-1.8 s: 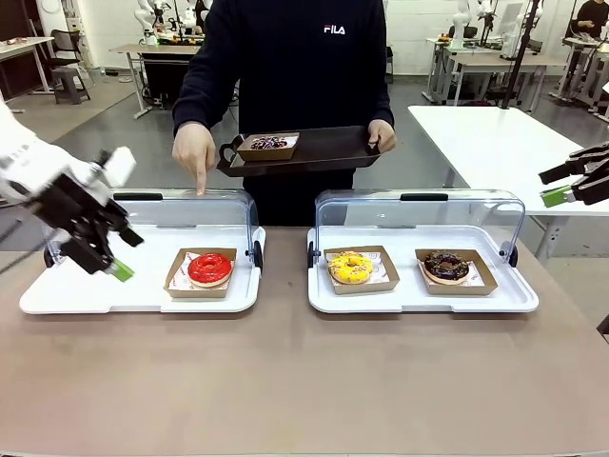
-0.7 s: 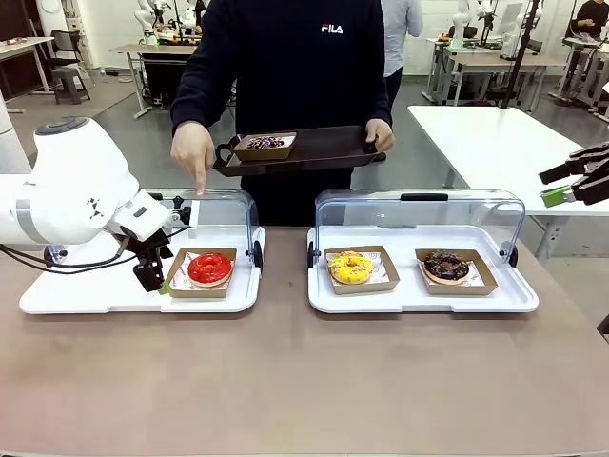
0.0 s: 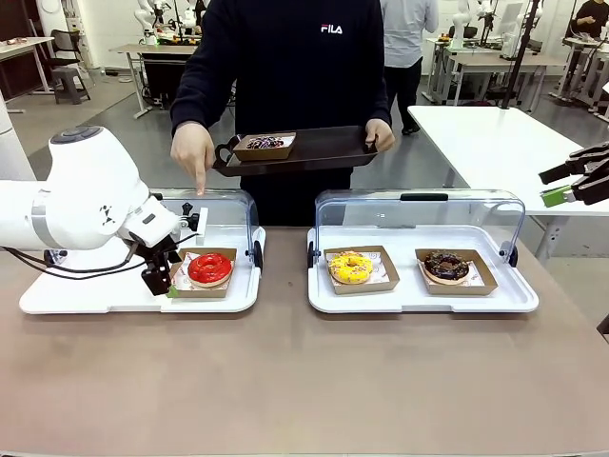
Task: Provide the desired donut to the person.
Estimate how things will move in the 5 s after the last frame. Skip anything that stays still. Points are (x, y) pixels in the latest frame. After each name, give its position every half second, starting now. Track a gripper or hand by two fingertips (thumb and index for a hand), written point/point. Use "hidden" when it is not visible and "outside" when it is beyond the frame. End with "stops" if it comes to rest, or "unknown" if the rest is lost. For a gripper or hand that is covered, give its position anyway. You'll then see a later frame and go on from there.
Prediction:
red glazed donut in a cardboard box: (202, 272) (200, 269) (198, 265) (190, 261) (162, 252) (135, 236) (110, 218) (94, 207) stops
dark serving tray with handles: (295, 150) (295, 150) (295, 150) (296, 150) (291, 152) (292, 153) (295, 153) (293, 154) (286, 154) (278, 176) (278, 177)
sprinkled donut in a cardboard box: (265, 147) (264, 146) (264, 146) (264, 146) (261, 148) (262, 148) (264, 148) (262, 147) (253, 147) (243, 167) (242, 168)
hand on the left: (209, 167)/(201, 193) (209, 167)/(200, 193) (209, 167)/(200, 193) (212, 162)/(206, 183) (218, 150)/(210, 165) (221, 148)/(212, 161) (223, 148)/(213, 160) (218, 147)/(208, 159) (204, 145)/(196, 158) (187, 162)/(178, 178) (182, 165)/(176, 182)
hand on the right: (369, 141)/(378, 151) (369, 141)/(377, 151) (368, 141)/(377, 151) (369, 141)/(378, 151) (366, 145)/(374, 155) (367, 147)/(375, 157) (370, 148)/(377, 158) (372, 147)/(379, 158) (376, 143)/(381, 159) (379, 170)/(383, 185) (378, 172)/(383, 187)
robot's left gripper: (175, 292)/(178, 268) (176, 293)/(179, 275) (178, 288)/(178, 286) (173, 282)/(174, 281) (132, 273)/(132, 273) (70, 260)/(71, 259) (47, 239)/(48, 238) (40, 233)/(41, 232) stops

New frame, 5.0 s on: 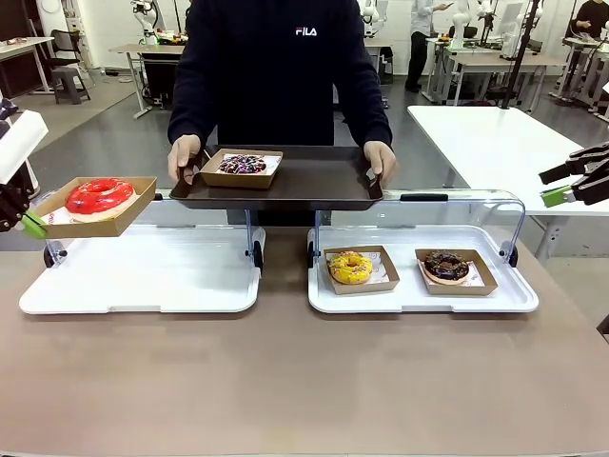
red glazed donut in a cardboard box: (93, 206) (93, 206) (148, 150) (260, 123) (316, 140) (327, 158) (324, 167) (320, 172) stops
robot's left gripper: (40, 233)/(41, 232) (40, 233)/(41, 232) (84, 178)/(84, 177) (223, 126)/(224, 125) (301, 152)/(301, 151) (306, 172)/(306, 171) (303, 178)/(303, 178) (297, 185)/(302, 160) (297, 181)/(301, 159) (293, 185)/(300, 158) (292, 188)/(300, 162)

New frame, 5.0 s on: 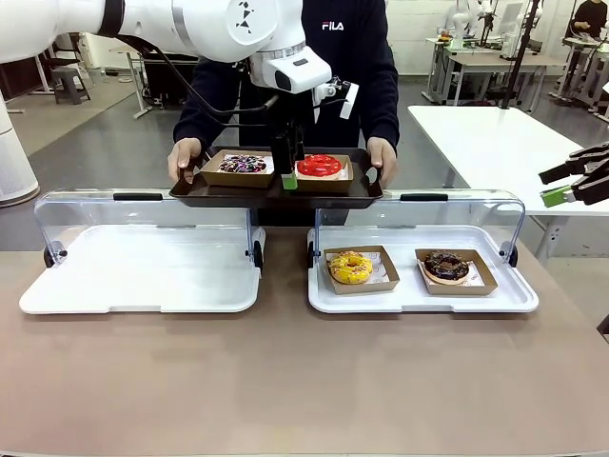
red glazed donut in a cardboard box: (320, 172) (320, 172) (320, 172) (320, 172) (318, 169) (319, 149) (350, 142) (397, 130) (454, 115) (481, 124) (504, 146)
dark serving tray with handles: (278, 177) (278, 177) (278, 177) (278, 177) (277, 173) (285, 153) (319, 151) (382, 143) (462, 131) (494, 139) (514, 165)
sprinkled donut in a cardboard box: (242, 168) (242, 168) (242, 168) (242, 168) (243, 165) (253, 147) (291, 145) (361, 139) (451, 130) (484, 134) hidden
hand on the left: (183, 166)/(176, 182) (183, 166)/(176, 182) (183, 166)/(176, 182) (183, 166)/(176, 182) (185, 162)/(178, 178) (207, 145)/(198, 158) (250, 147)/(250, 163) (343, 149)/(342, 162) (470, 150)/(462, 157) (523, 158)/(513, 166) (552, 177)/(544, 190)
hand on the right: (378, 166)/(383, 186) (378, 166)/(383, 186) (378, 166)/(383, 186) (377, 166)/(383, 186) (373, 161)/(382, 184) (364, 141)/(374, 160) (387, 138)/(396, 146) (417, 124)/(424, 126) (451, 103)/(458, 103) (462, 107)/(470, 106) outside
robot's left gripper: (292, 188)/(300, 162) (292, 187)/(300, 161) (292, 187)/(300, 161) (292, 186)/(300, 160) (230, 168)/(234, 148) (160, 206)/(160, 184) (97, 221)/(97, 198) (75, 221)/(76, 197) (65, 225)/(63, 202) (60, 214)/(55, 191) (62, 215)/(57, 190)

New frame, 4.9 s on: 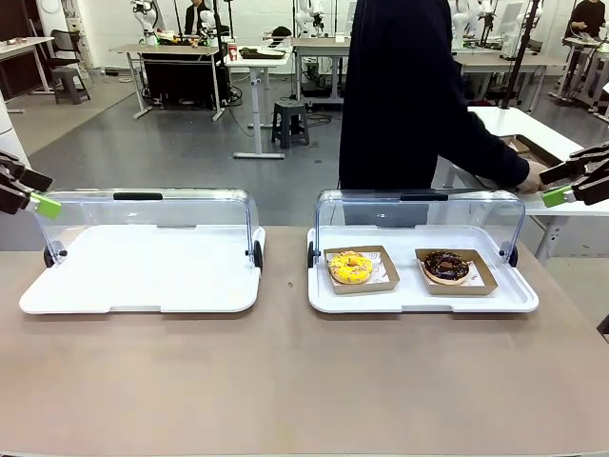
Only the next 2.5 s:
red glazed donut in a cardboard box: (504, 146) hidden hidden (508, 160) stops

